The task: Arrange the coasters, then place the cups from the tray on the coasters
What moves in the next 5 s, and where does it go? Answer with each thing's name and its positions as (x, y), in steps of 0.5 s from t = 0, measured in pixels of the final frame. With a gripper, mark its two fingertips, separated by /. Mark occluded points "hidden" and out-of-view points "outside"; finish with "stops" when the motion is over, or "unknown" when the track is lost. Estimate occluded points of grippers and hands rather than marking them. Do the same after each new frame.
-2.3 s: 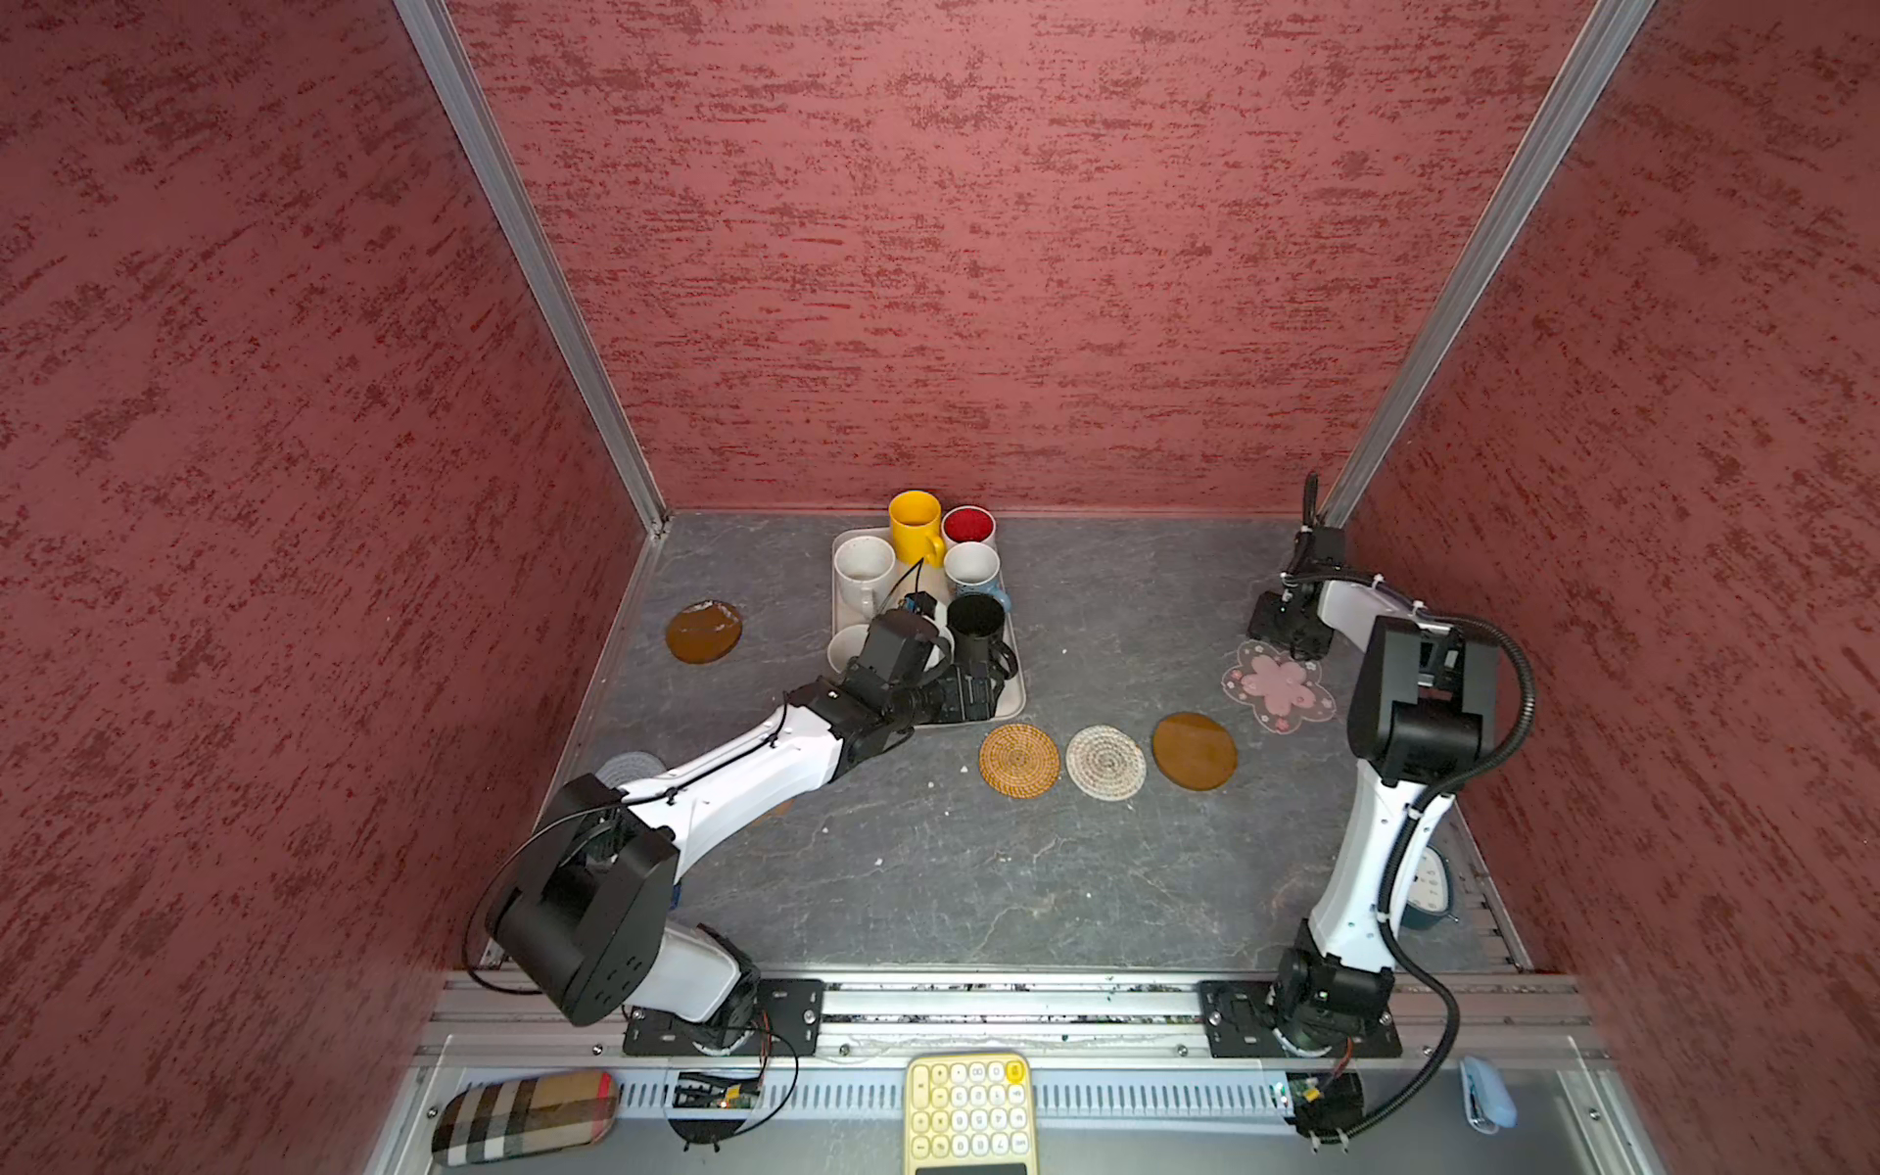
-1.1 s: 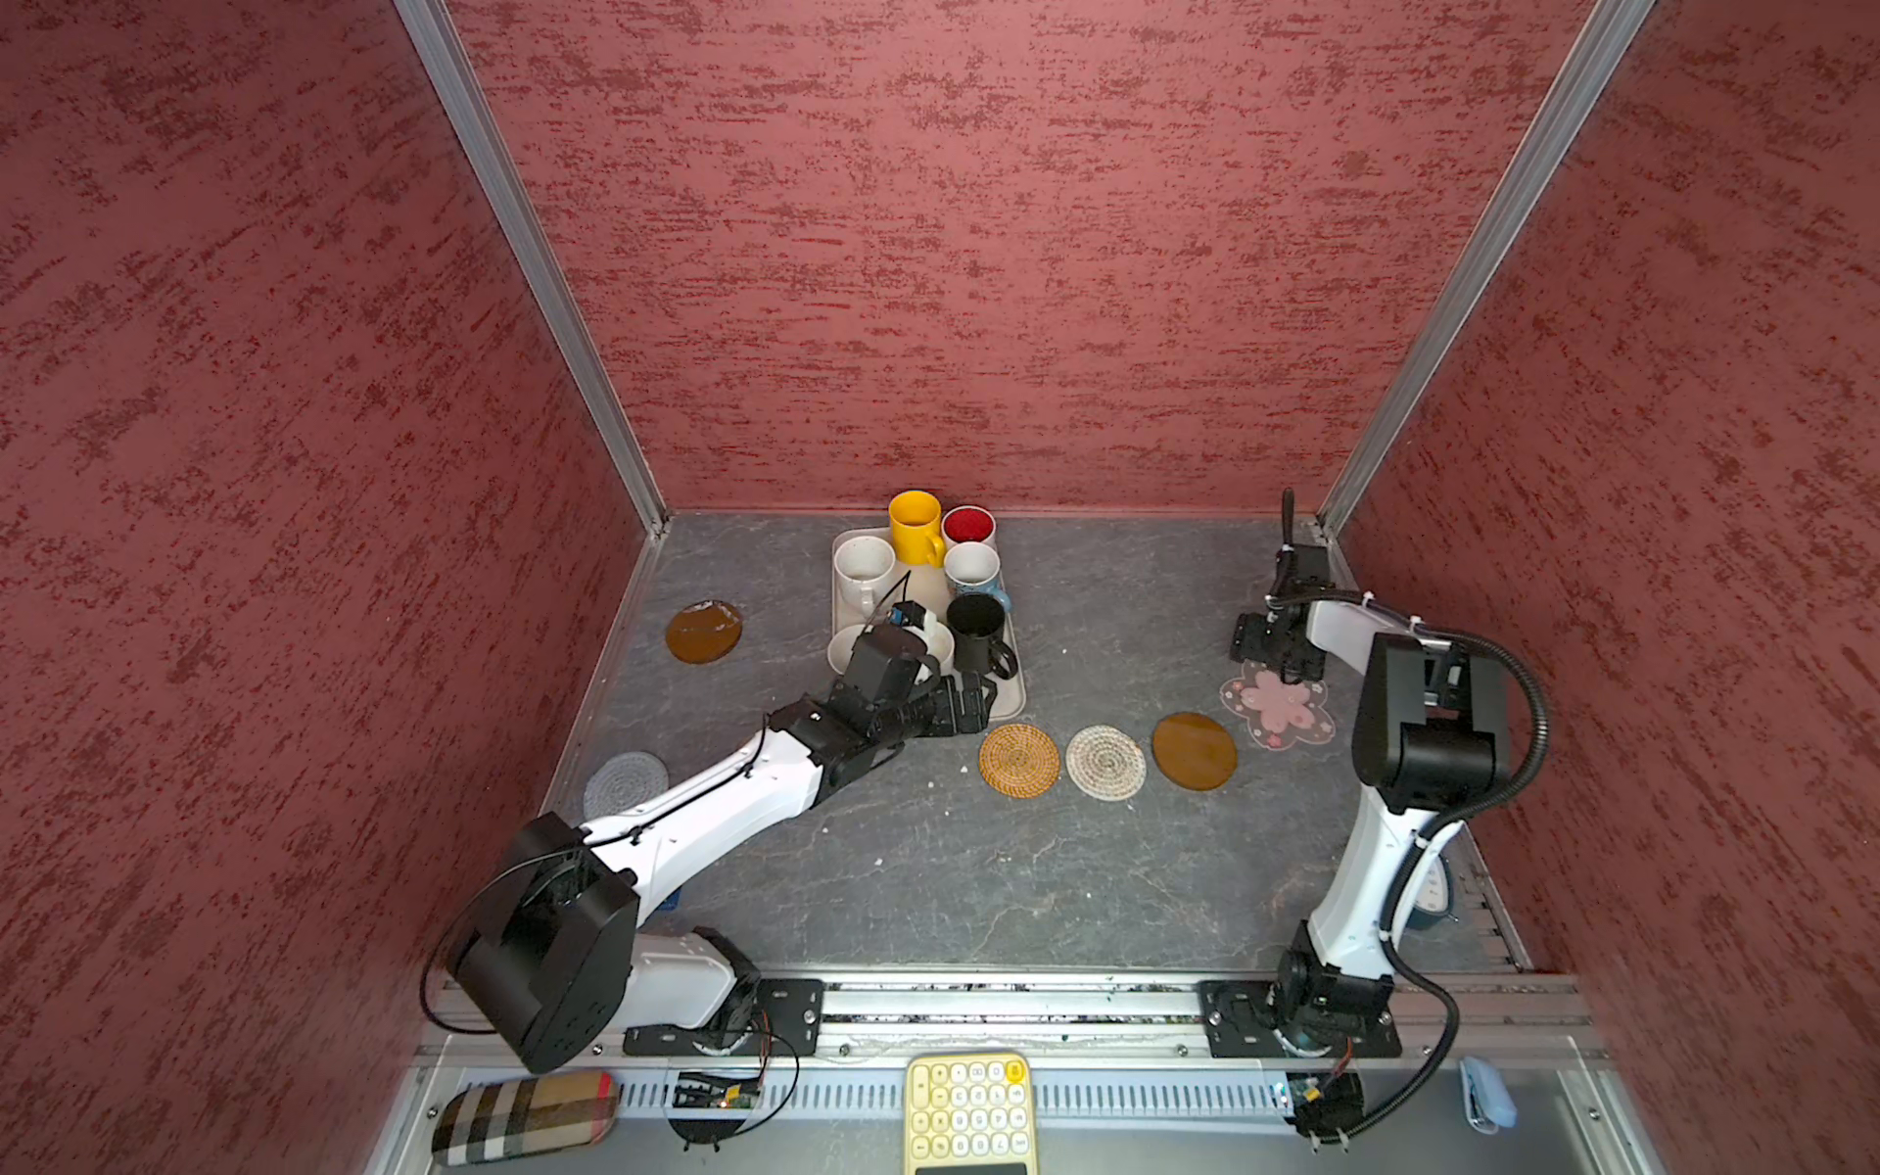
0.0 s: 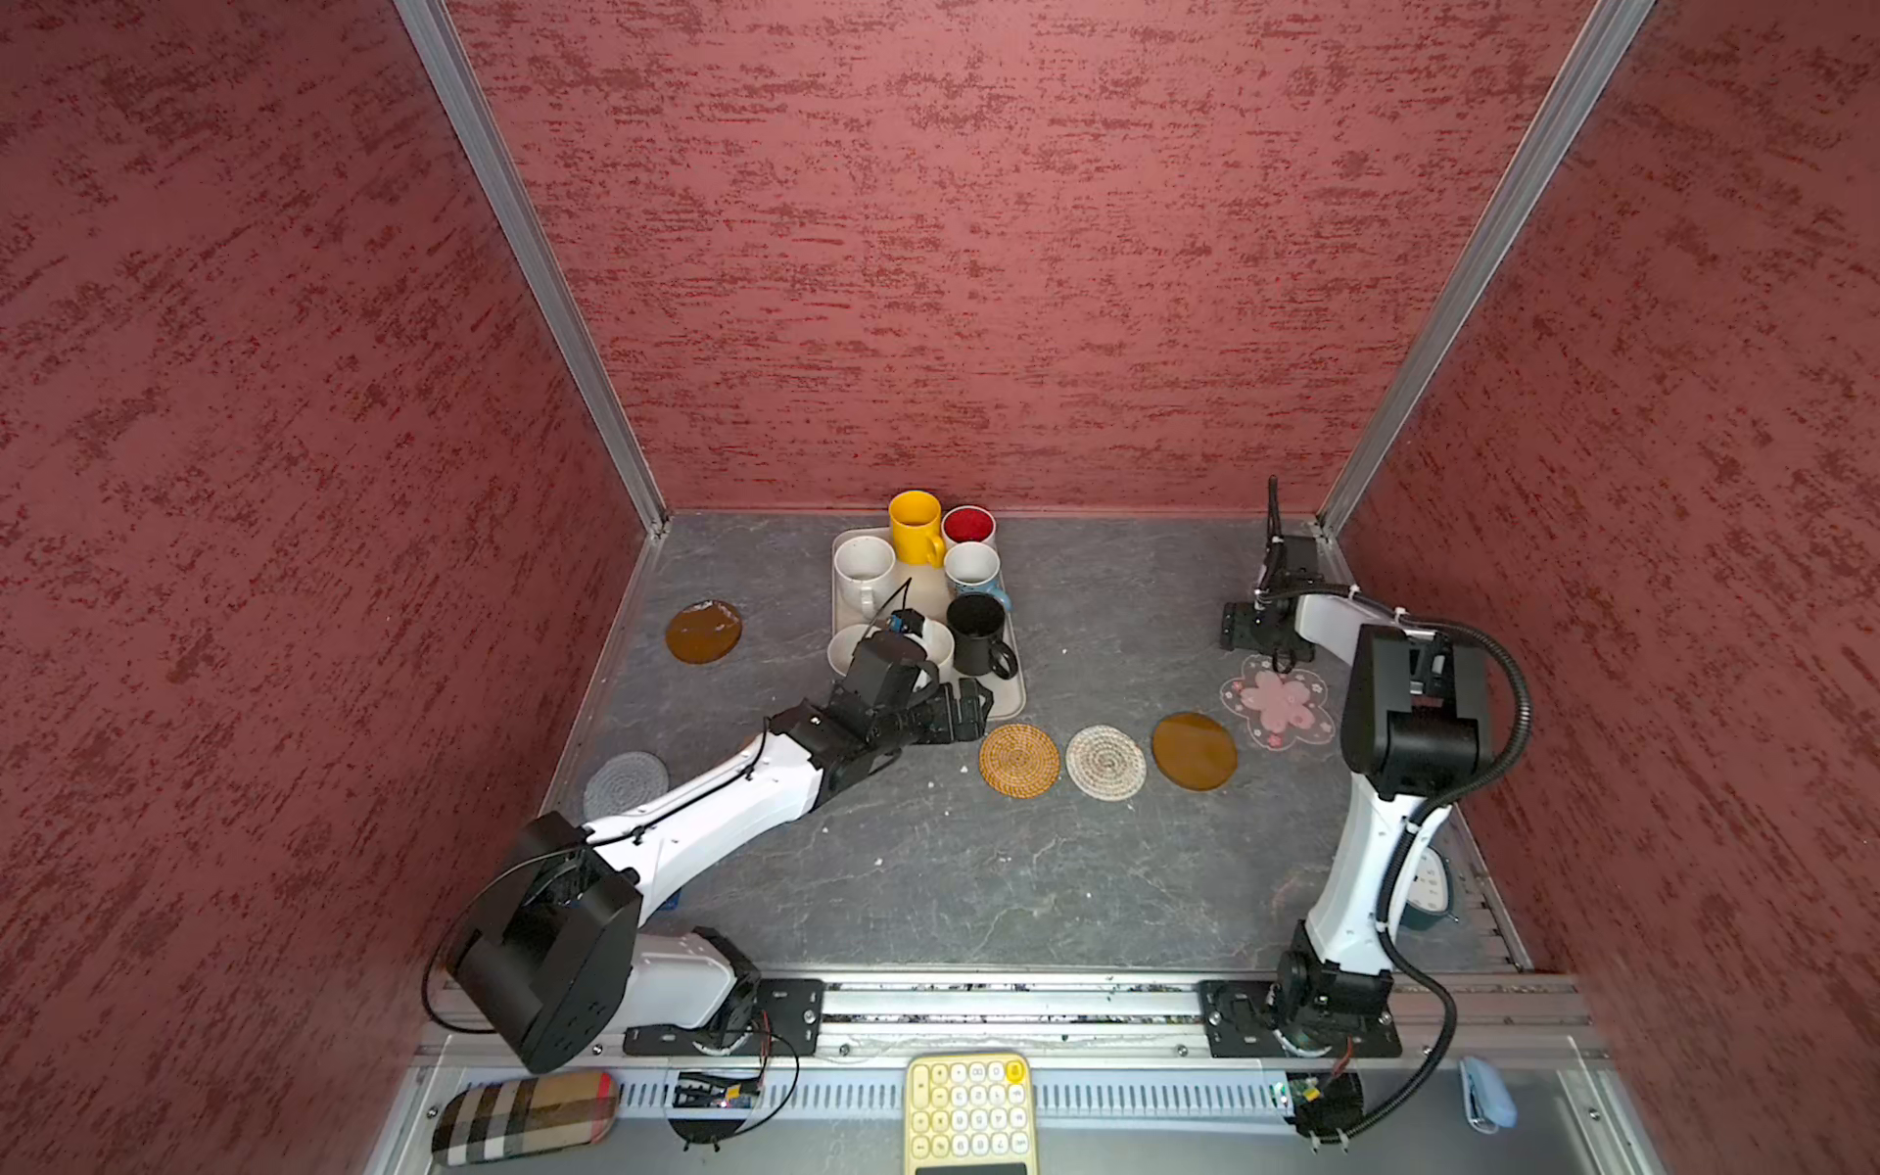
pink flower-shaped coaster: (1278, 705) (1278, 707) (1281, 708) (1290, 717) (1294, 719) (1296, 718) (1298, 717) (1300, 720) (1301, 728) (1301, 741) (1301, 743)
robot's left gripper: (927, 701)/(991, 699) (915, 715)/(980, 713) (905, 728)/(969, 726) (900, 733)/(963, 731) (899, 729)/(962, 726) (894, 723)/(957, 718) (895, 727)/(958, 720) (898, 719)/(960, 713) (890, 725)/(952, 720) (885, 727)/(946, 723) (872, 730)/(935, 725)
robot's right gripper: (1235, 639)/(1288, 647) (1239, 653)/(1291, 663) (1243, 669)/(1294, 679) (1247, 678)/(1298, 690) (1266, 686)/(1315, 707) (1302, 630)/(1344, 656) (1316, 654)/(1358, 678) (1314, 669)/(1357, 692) (1312, 690)/(1355, 714) (1299, 700)/(1339, 724) (1288, 694)/(1330, 718)

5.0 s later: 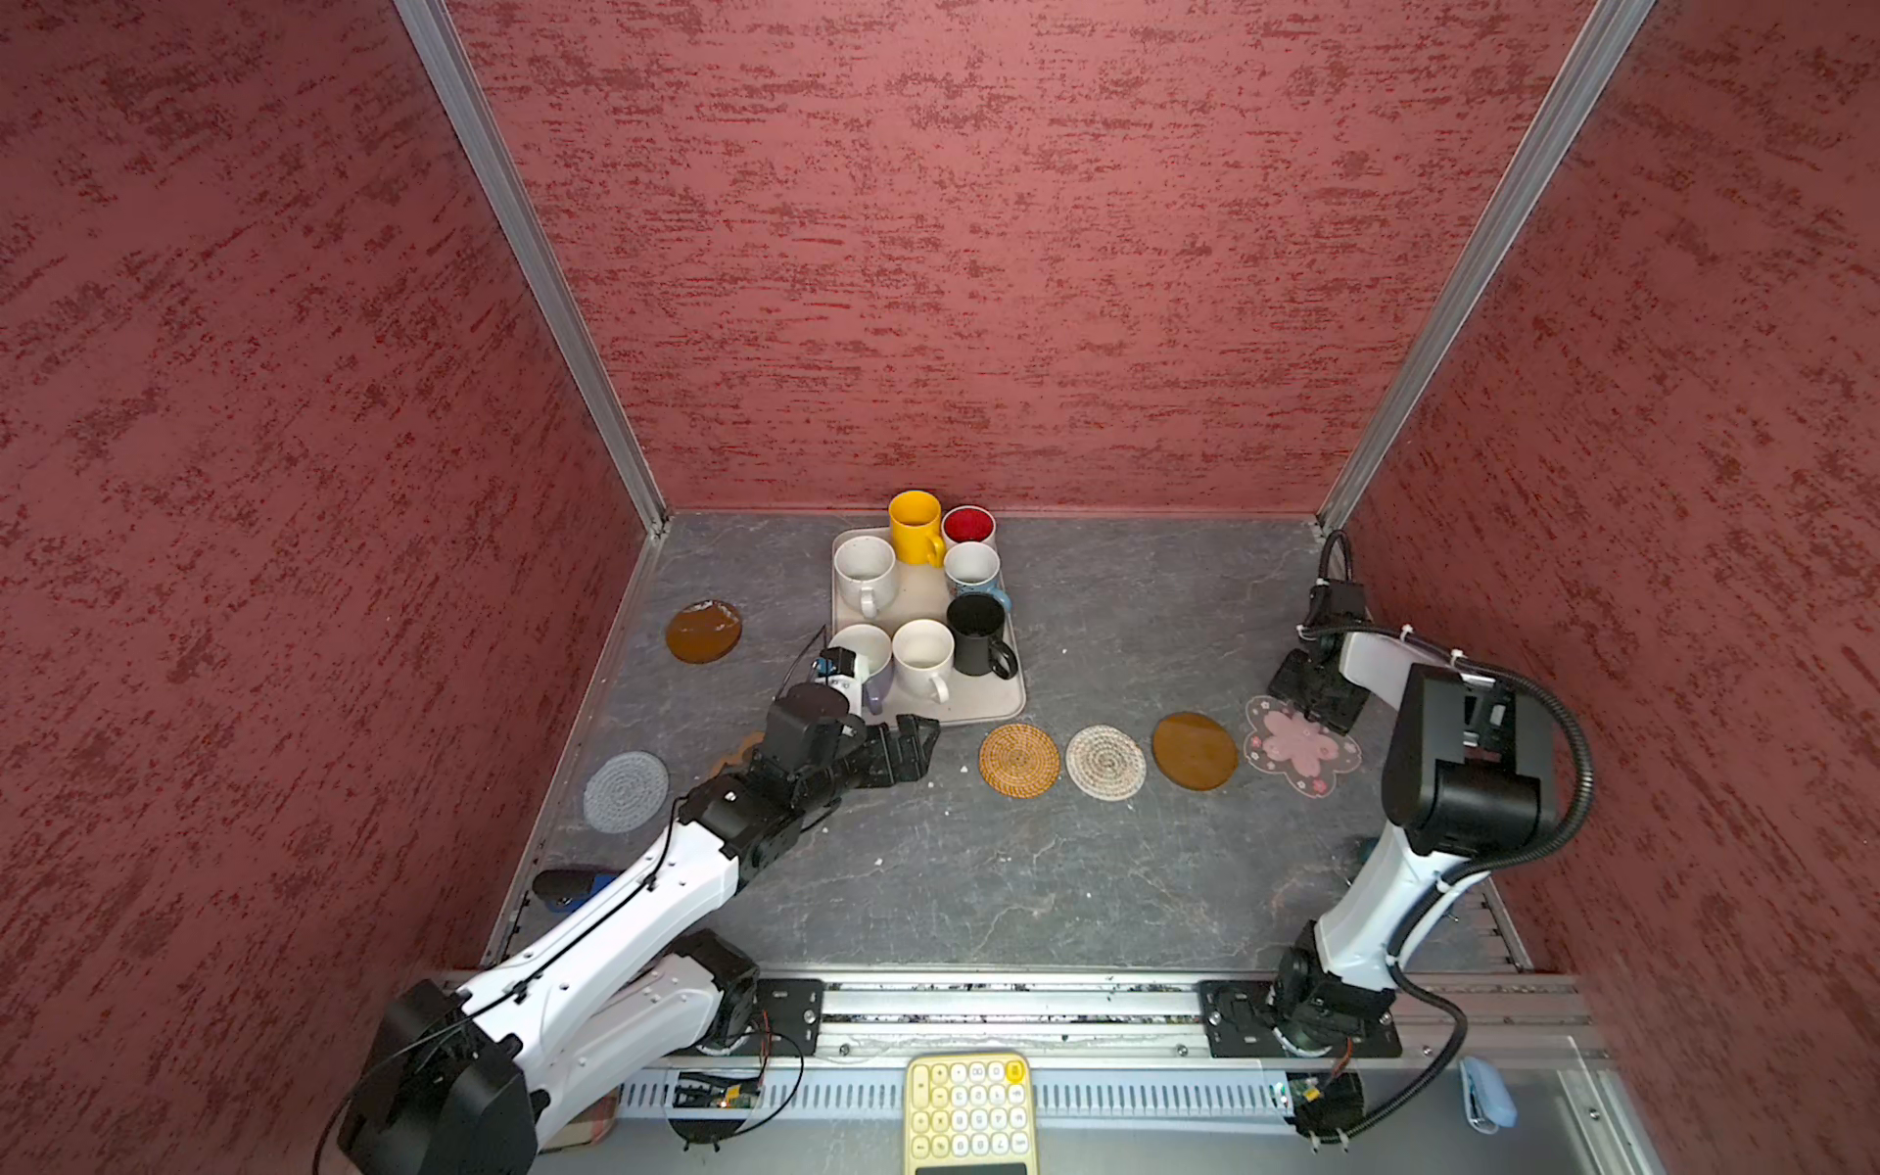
paw-print cork coaster: (755, 778) (755, 778) (755, 778) (755, 778) (755, 778) (755, 778) (761, 781) (792, 779) (827, 780) (855, 781) (855, 781)
robot's left gripper: (874, 732)/(937, 727) (820, 696)/(888, 678) (734, 688)/(797, 655) (719, 711)/(773, 684) (706, 740)/(759, 715) (705, 768)/(759, 742) (716, 774)/(770, 752) (751, 779)/(805, 761) (792, 786)/(843, 772) (843, 790)/(894, 780) (843, 772)/(908, 761)
robot's right gripper: (1288, 696)/(1330, 720) (1244, 627)/(1285, 650) (1117, 626)/(1152, 637) (1065, 620)/(1090, 624) (1063, 615)/(1086, 620) (1066, 616)/(1088, 620) (1070, 613)/(1092, 616) (1078, 611)/(1100, 613) (1090, 628)/(1113, 628) (1096, 639)/(1121, 640) (1092, 651)/(1119, 652)

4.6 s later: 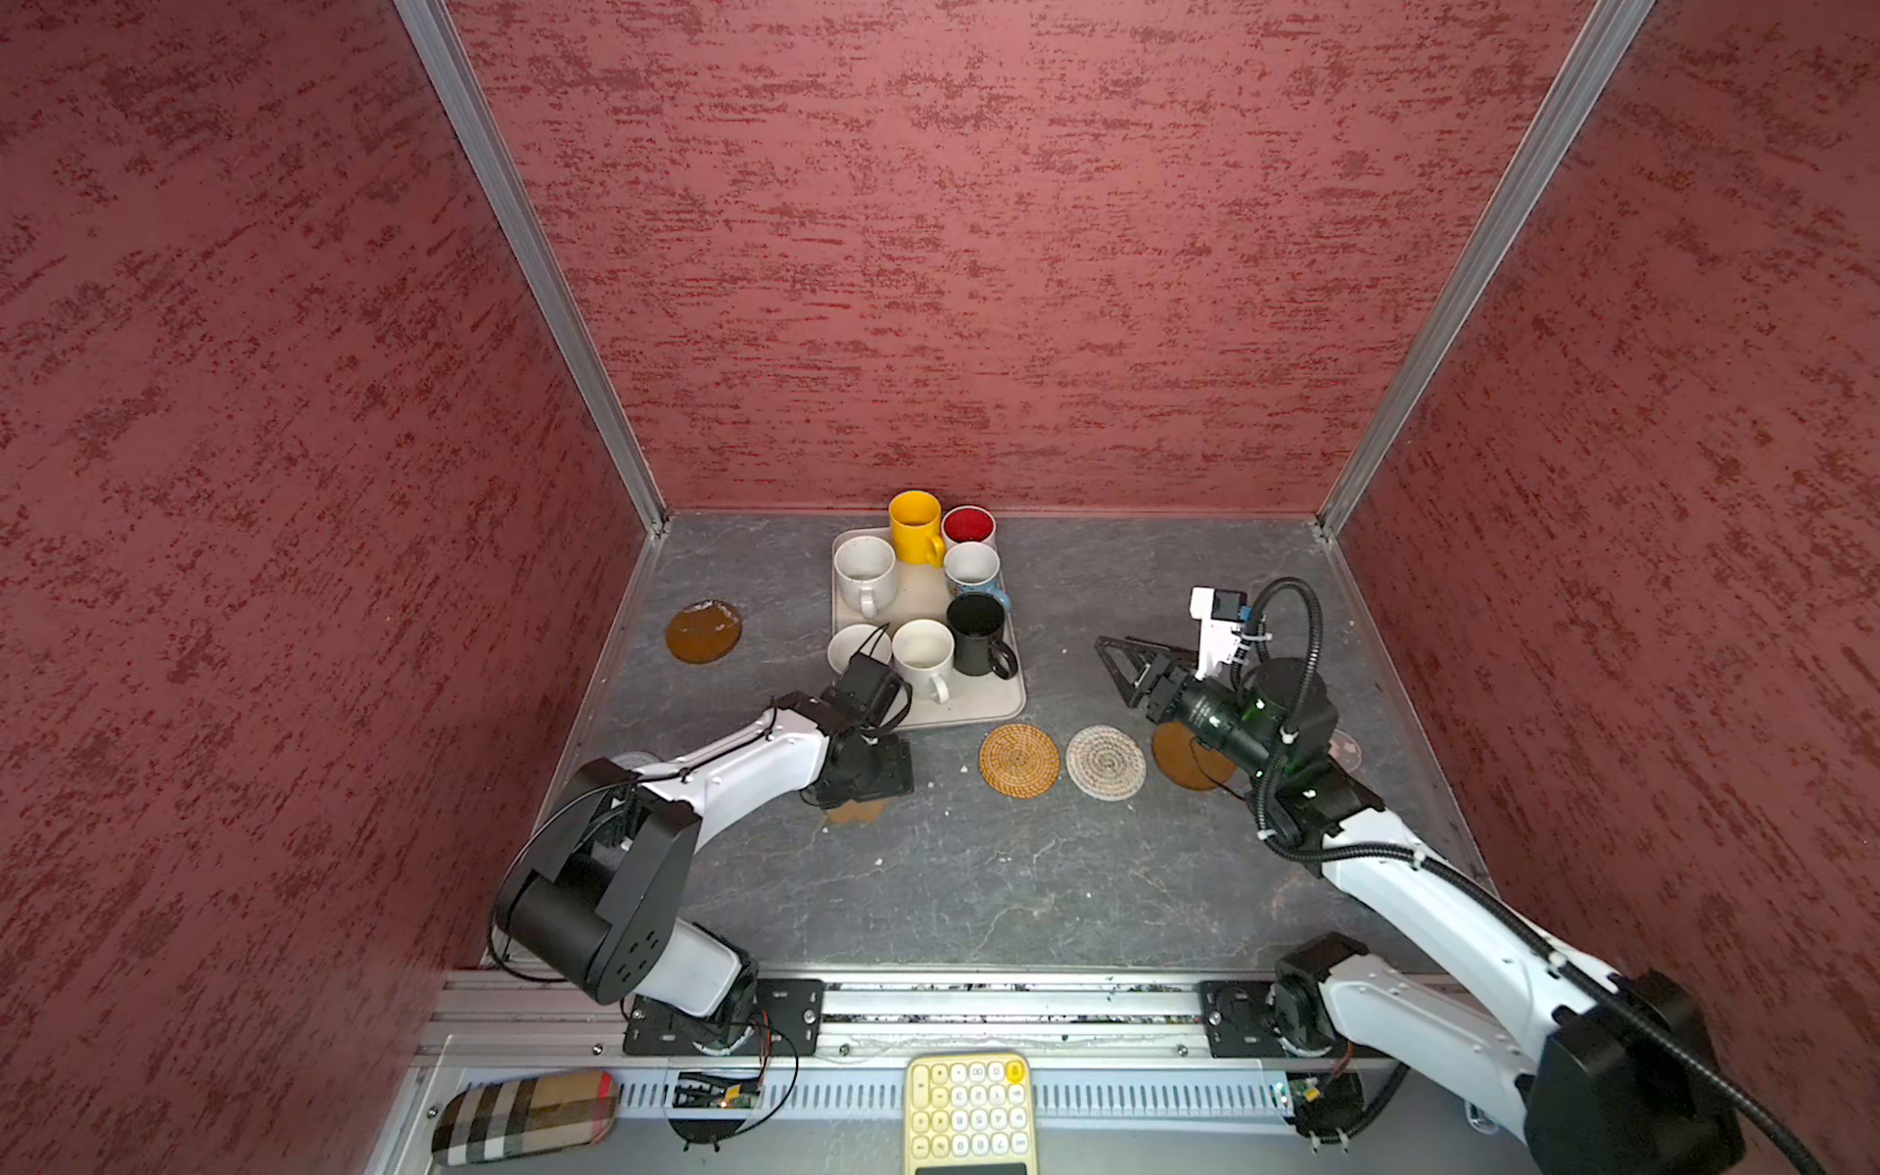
paw-print cork coaster: (855, 781) (855, 781) (855, 781) (857, 781) (863, 781) (881, 804) (887, 805) (895, 802) (906, 794) (917, 787) (919, 785)
robot's left gripper: (856, 791)/(906, 783) (826, 757)/(892, 742) (797, 765)/(860, 746) (816, 766)/(871, 749) (842, 749)/(892, 737) (868, 763)/(917, 754) (825, 788)/(884, 765) (816, 837)/(868, 810) (853, 819)/(897, 796) (881, 805)/(921, 783) (871, 767)/(928, 743)
robot's right gripper: (1097, 642)/(1122, 643) (1090, 655)/(1118, 655) (1089, 663)/(1120, 663) (1089, 667)/(1120, 666) (1088, 668)/(1119, 668) (1084, 672)/(1115, 671) (1076, 680)/(1108, 679) stops

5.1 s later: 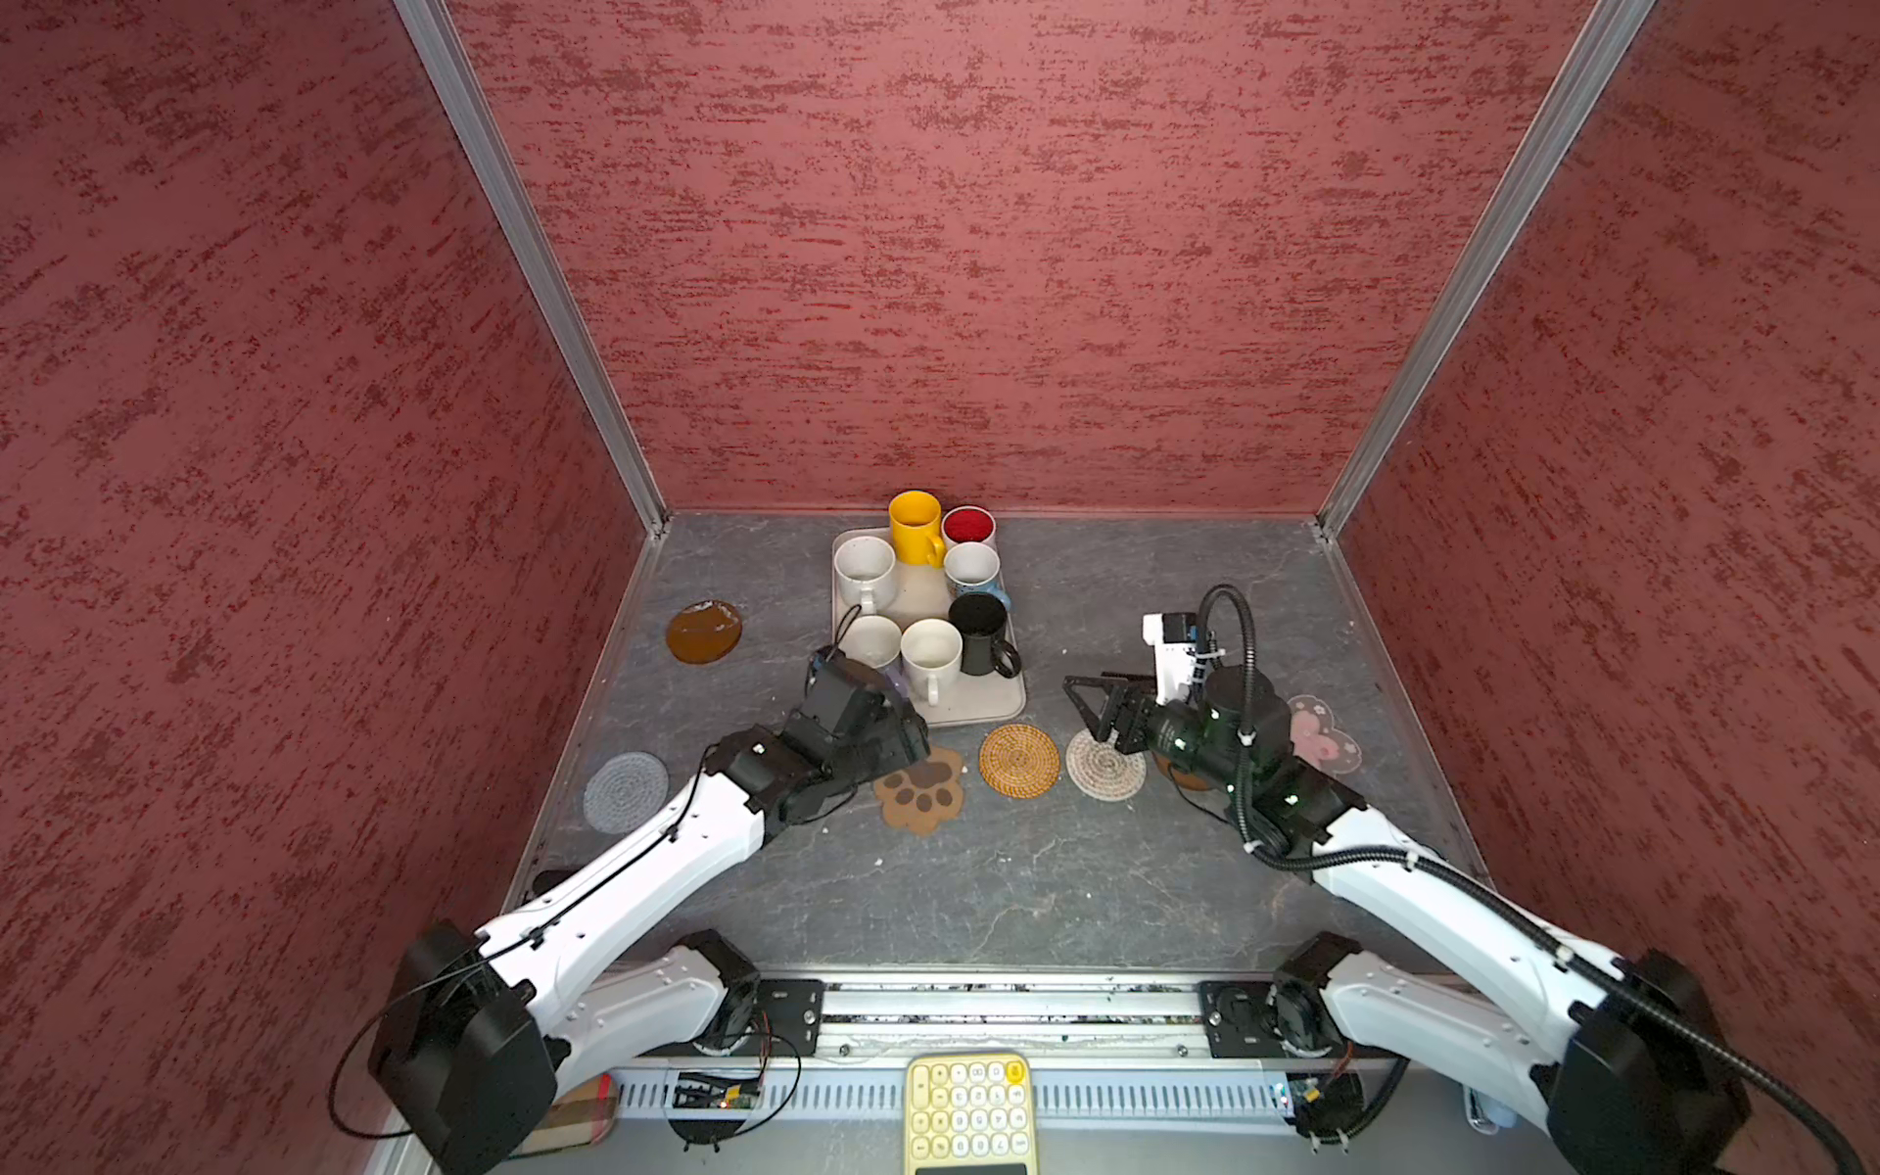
glossy brown round coaster: (702, 632) hidden (702, 632) (702, 632) (702, 632) (702, 632) (702, 632) (706, 639) (720, 666) (732, 684) (737, 687)
robot's left gripper: (864, 751)/(923, 726) (775, 681)/(837, 647) (731, 634)/(788, 601) (702, 602)/(755, 571) (677, 595)/(728, 563) (667, 617)/(718, 587) (677, 624)/(726, 597) (683, 633)/(735, 612) (699, 659)/(751, 639) (724, 682)/(775, 659) (736, 697)/(787, 672)
robot's right gripper: (1063, 683)/(1097, 680) (1020, 655)/(1055, 650) (975, 616)/(1012, 610) (952, 583)/(990, 574) (950, 594)/(987, 584) (950, 597)/(987, 588) (953, 604)/(991, 595) (967, 617)/(1004, 608) (988, 636)/(1025, 626) (1010, 663)/(1046, 652) (1011, 675)/(1047, 663)

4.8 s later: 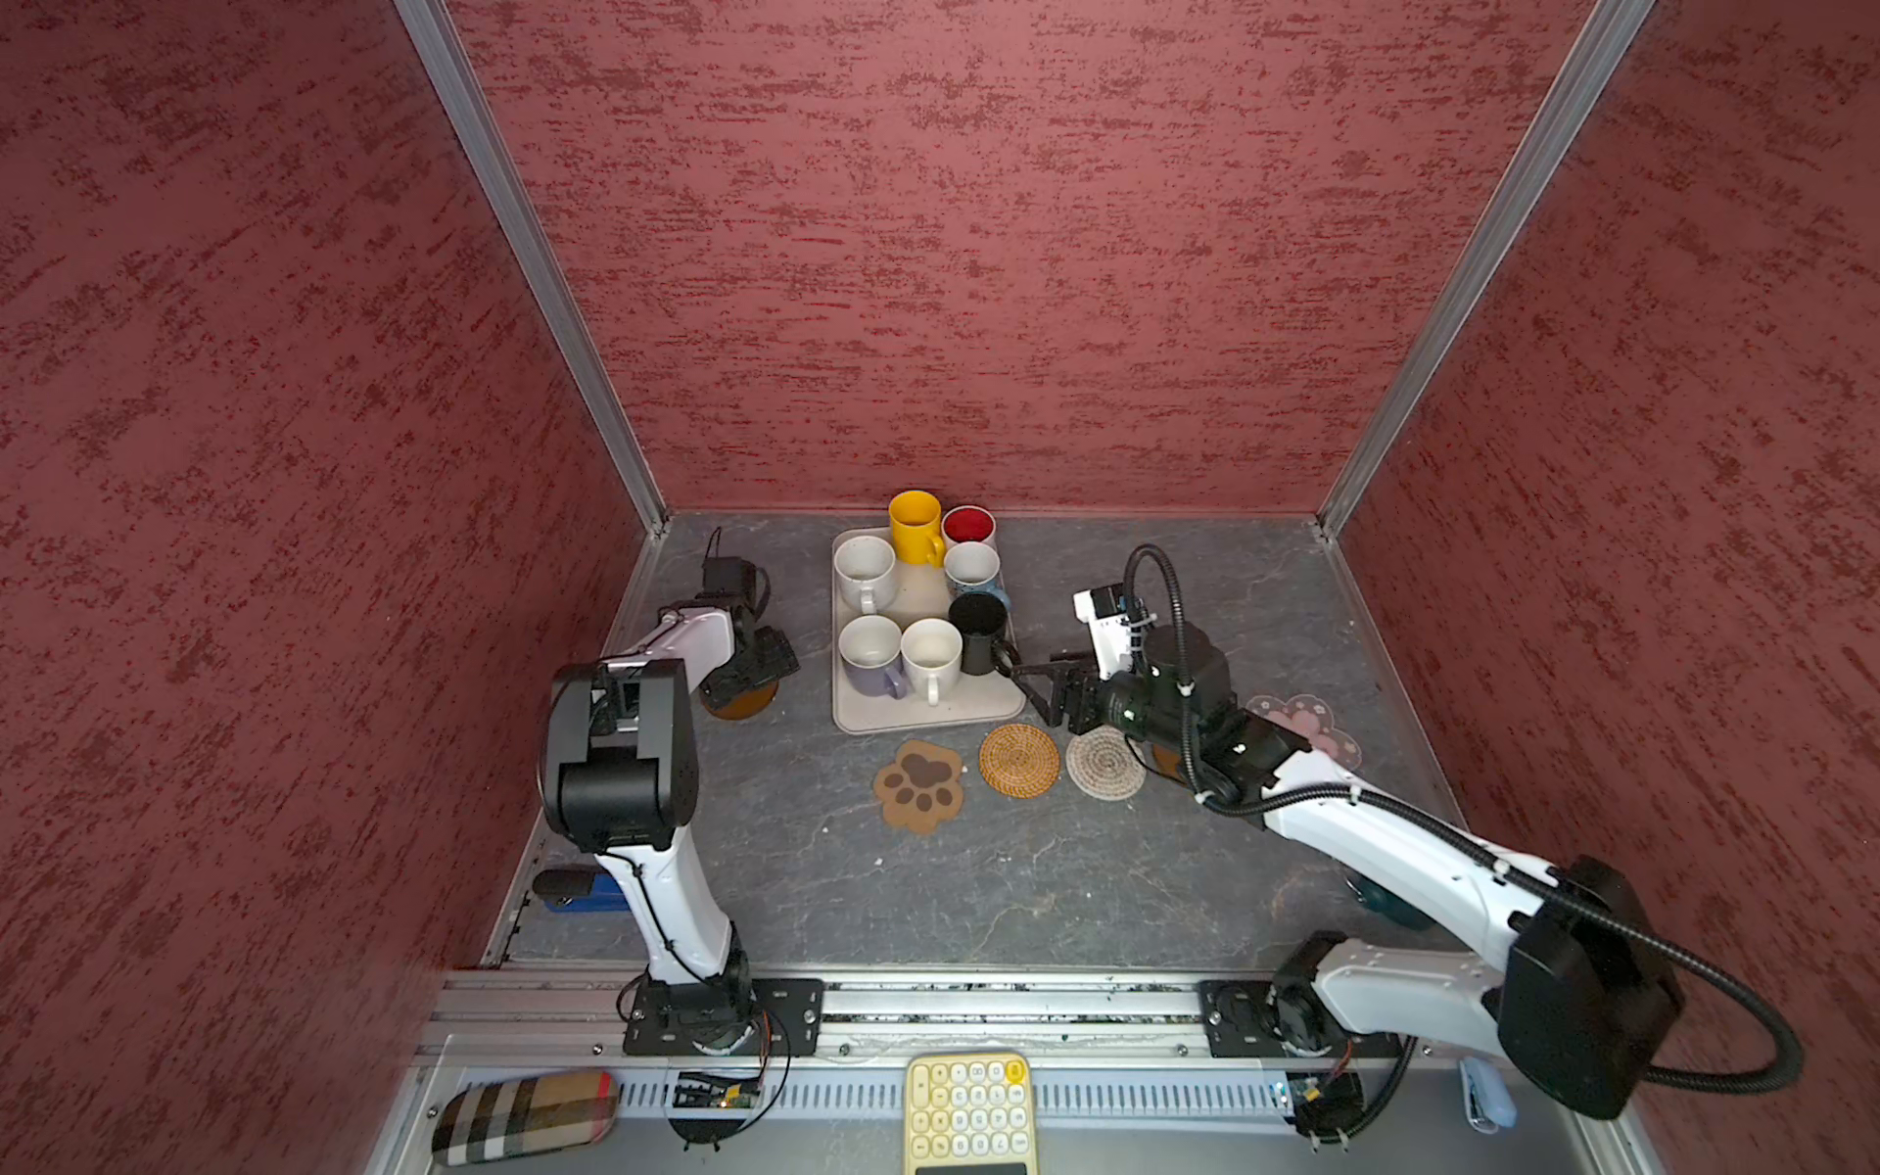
glossy brown round coaster: (737, 687) (737, 687) (737, 687) (737, 687) (740, 689) (750, 701) (768, 725) (794, 752) (820, 779) stops
robot's left gripper: (734, 694)/(785, 670) (727, 683)/(779, 659) (716, 660)/(767, 638) (709, 653)/(760, 632) (712, 664)/(761, 644) (716, 680)/(766, 660) (739, 702)/(790, 683) (765, 740)/(817, 719) (789, 758)/(842, 737) (791, 768)/(843, 746) (740, 704)/(800, 669)
robot's right gripper: (1011, 675)/(1048, 663) (1009, 679)/(1045, 667) (991, 667)/(1030, 655) (970, 657)/(1008, 646) (972, 657)/(1010, 645) (985, 670)/(1023, 658) (1002, 683)/(1039, 672) stops

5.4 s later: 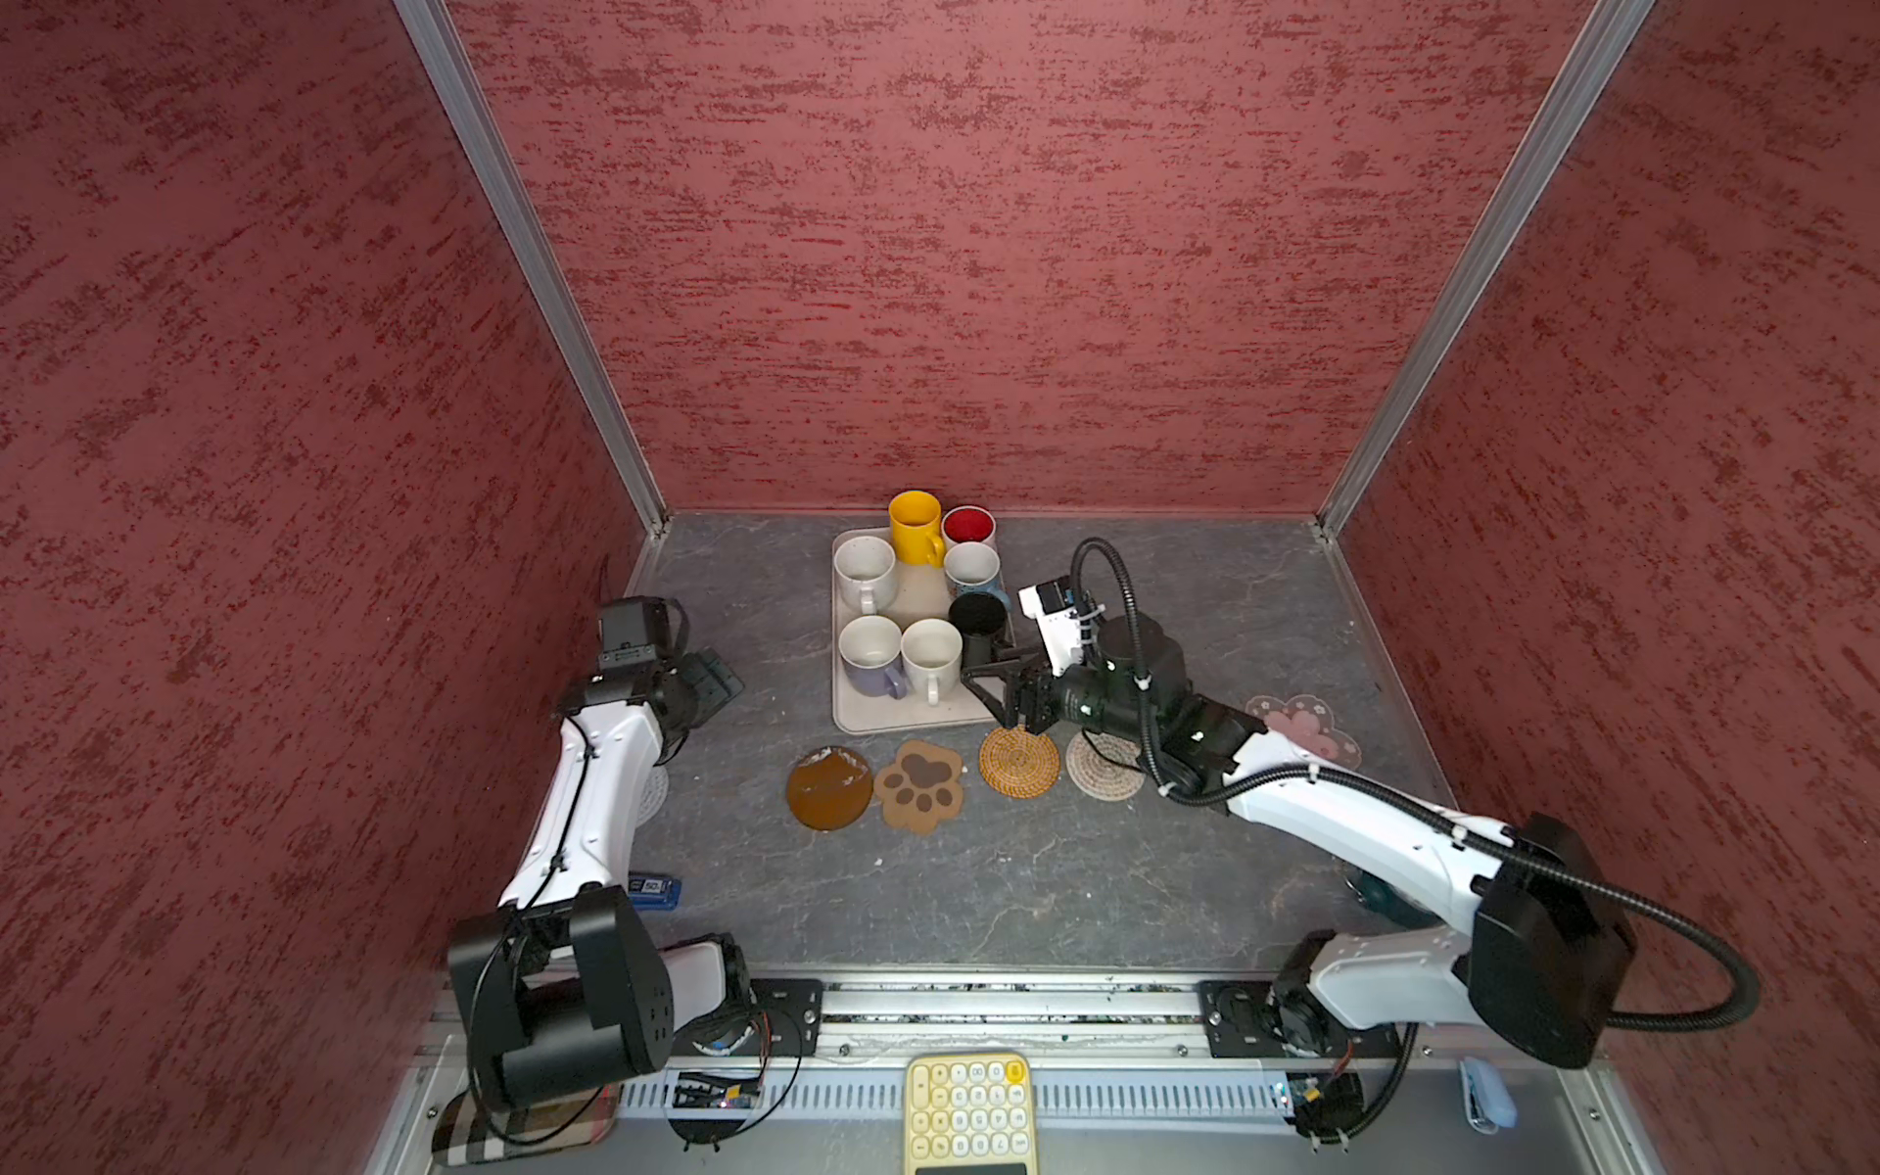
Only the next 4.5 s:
grey round coaster: (626, 790) (626, 790) (626, 790) (628, 790) (645, 788) (696, 780) (714, 780) (720, 781) (724, 782) (743, 784)
robot's left gripper: (669, 730)/(725, 683) (622, 768)/(671, 715) (621, 785)/(665, 733) (640, 779)/(685, 729) (661, 777)/(703, 728) (720, 765)/(763, 722) (749, 769)/(794, 728) (716, 767)/(761, 724) (722, 779)/(766, 738) (747, 786)/(793, 747)
robot's right gripper: (962, 677)/(997, 659) (932, 685)/(966, 666) (927, 688)/(961, 671) (931, 689)/(964, 670) (948, 694)/(980, 673) (959, 698)/(992, 676) (968, 698)/(1001, 676) (971, 704)/(1004, 683) stops

